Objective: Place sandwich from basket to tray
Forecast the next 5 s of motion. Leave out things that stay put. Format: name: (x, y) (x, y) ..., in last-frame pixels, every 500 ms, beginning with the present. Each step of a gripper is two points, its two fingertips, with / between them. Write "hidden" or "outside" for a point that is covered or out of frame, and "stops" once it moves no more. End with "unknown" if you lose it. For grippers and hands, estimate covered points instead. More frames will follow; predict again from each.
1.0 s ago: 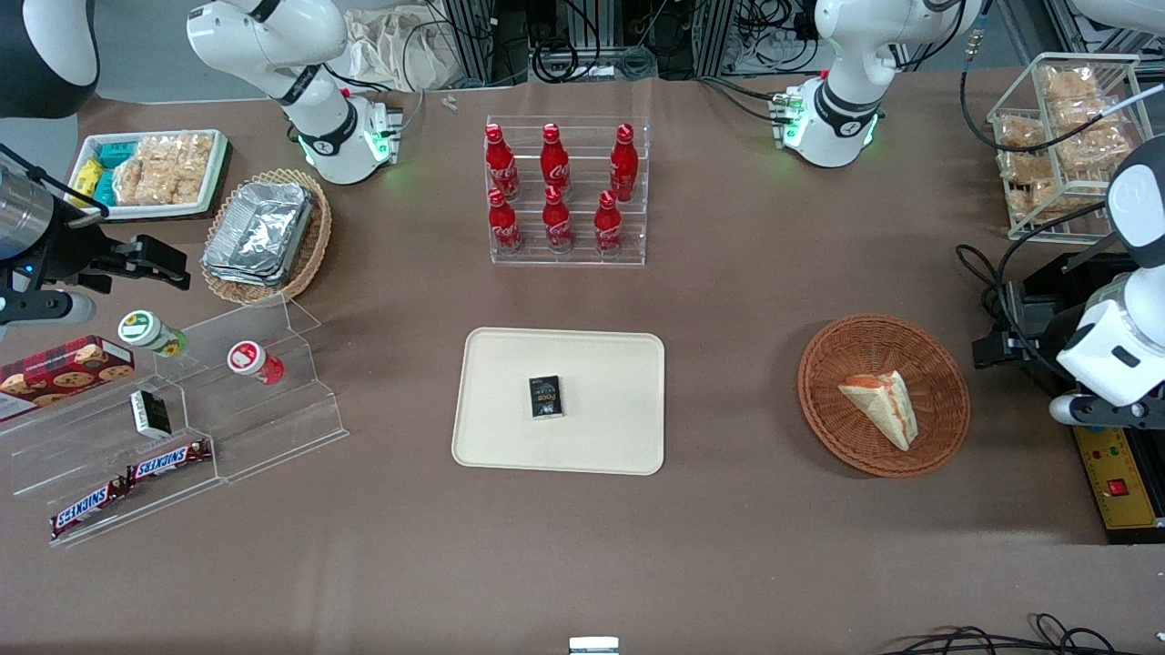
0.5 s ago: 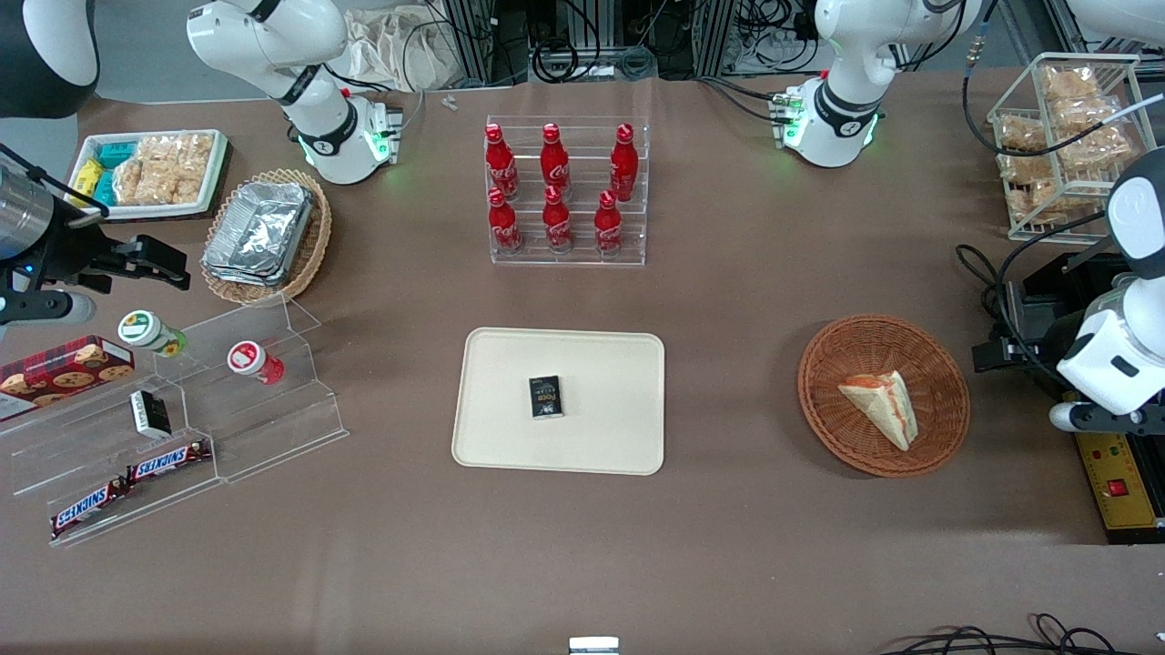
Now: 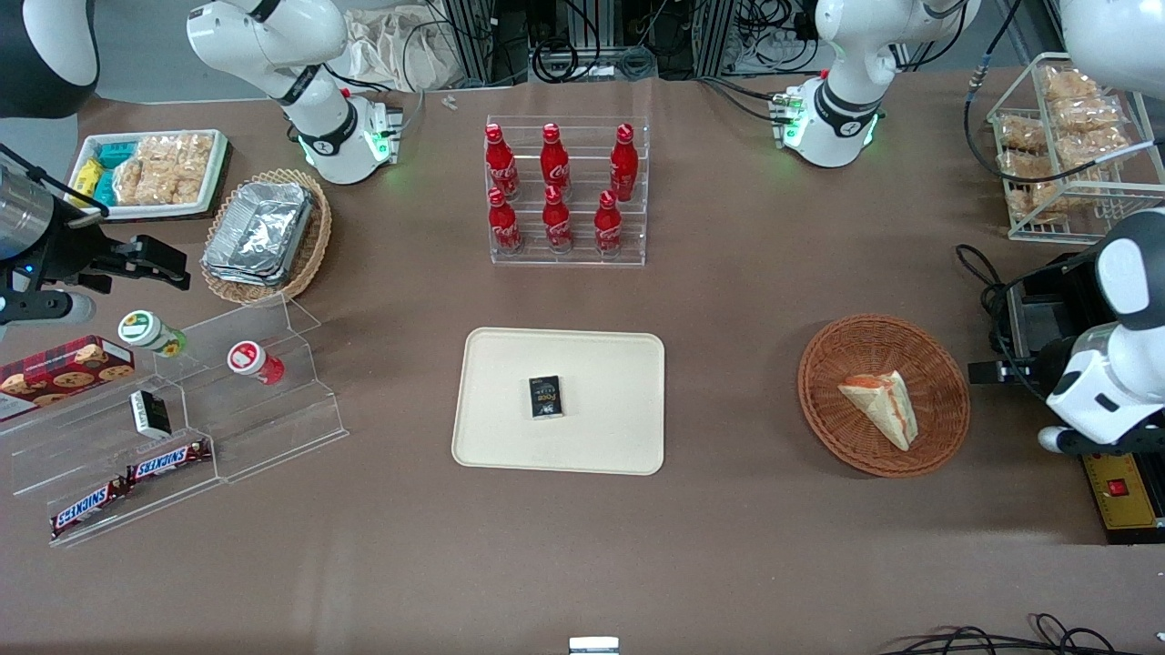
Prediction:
triangular wrapped sandwich: (883, 406) (883, 406) (883, 406) (883, 406) (883, 406) (883, 406) (892, 406) (933, 371) (907, 365) (830, 367) (710, 389)
gripper: (973, 382)/(1036, 379) (904, 404)/(959, 393) (882, 416)/(929, 392) (880, 421)/(920, 391) (877, 423)/(914, 392) (879, 416)/(903, 395) (893, 408)/(901, 401) (940, 369)/(948, 364) (928, 358)/(938, 355) (840, 347)/(850, 347) (706, 369)/(716, 370)

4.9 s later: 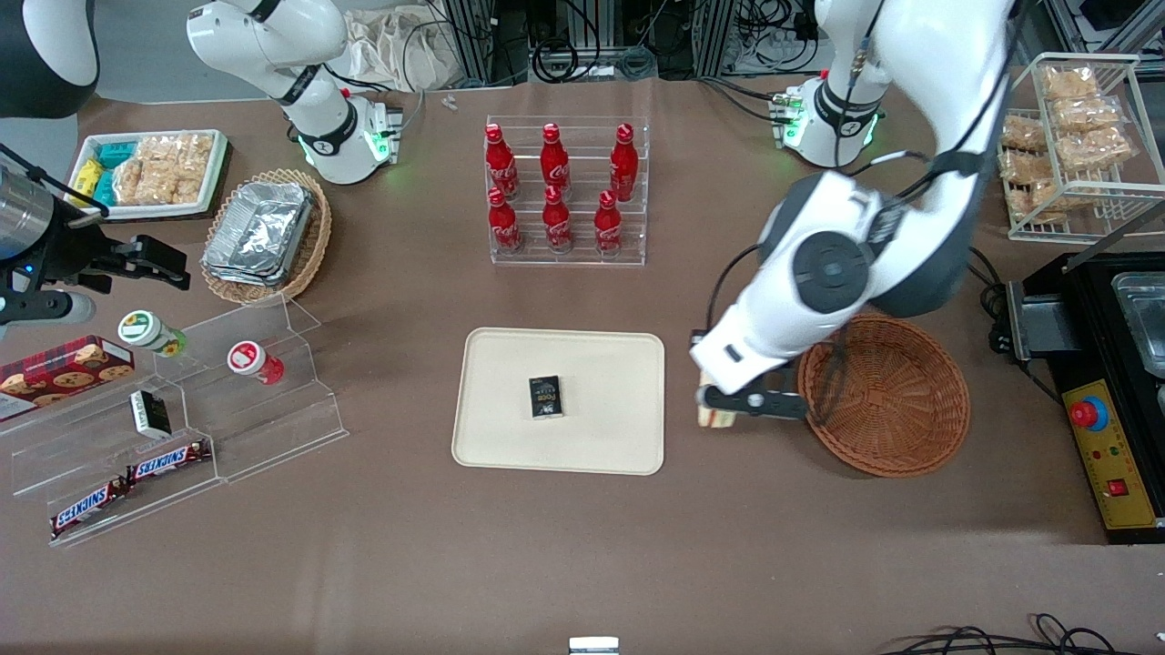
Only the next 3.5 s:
triangular wrapped sandwich: (717, 388) (647, 397) hidden hidden hidden (643, 406) stops
gripper: (718, 367)/(728, 368) (648, 380)/(656, 381) (639, 399)/(654, 400) (630, 392)/(678, 395) (702, 382)/(758, 383) (804, 364)/(868, 372) (949, 346)/(1022, 351) unknown

